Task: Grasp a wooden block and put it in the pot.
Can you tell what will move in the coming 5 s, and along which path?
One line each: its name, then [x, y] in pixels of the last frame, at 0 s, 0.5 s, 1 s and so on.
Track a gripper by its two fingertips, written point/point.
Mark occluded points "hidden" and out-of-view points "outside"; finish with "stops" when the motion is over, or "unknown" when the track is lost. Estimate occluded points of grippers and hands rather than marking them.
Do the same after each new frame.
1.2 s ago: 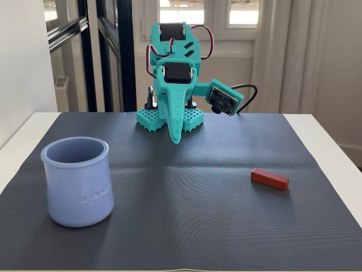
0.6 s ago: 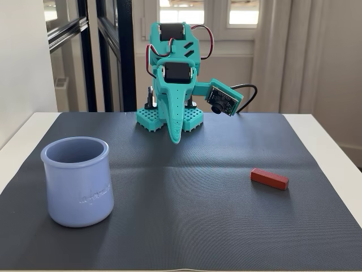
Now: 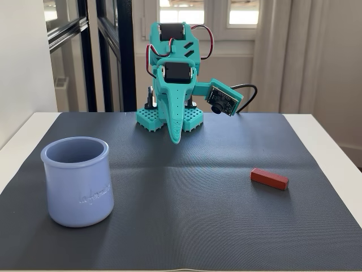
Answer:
red wooden block: [269, 179] [269, 179] [269, 179] [269, 179] [269, 179] [269, 179] [269, 179] [268, 175] [260, 153] [233, 132] [136, 115]
gripper: [175, 141]/[175, 141] [186, 133]/[186, 133] [223, 128]/[223, 128] [252, 139]/[252, 139] [262, 159]/[262, 159] [277, 165]/[268, 171] [279, 176]/[269, 182] [278, 182]/[272, 186] [283, 172]/[279, 174] [234, 134]/[230, 134] [125, 121]/[119, 119]

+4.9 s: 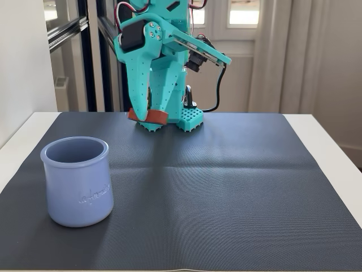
red wooden block: [148, 116] [90, 112] [82, 130] [74, 133] hidden hidden hidden hidden hidden hidden hidden
gripper: [146, 123]/[140, 121] [92, 121]/[86, 119] [83, 136]/[76, 134] [78, 140]/[71, 137] [82, 139]/[80, 139] [142, 90]/[141, 90] [171, 111]/[171, 111] [170, 133]/[170, 133] [163, 140]/[163, 140] stops

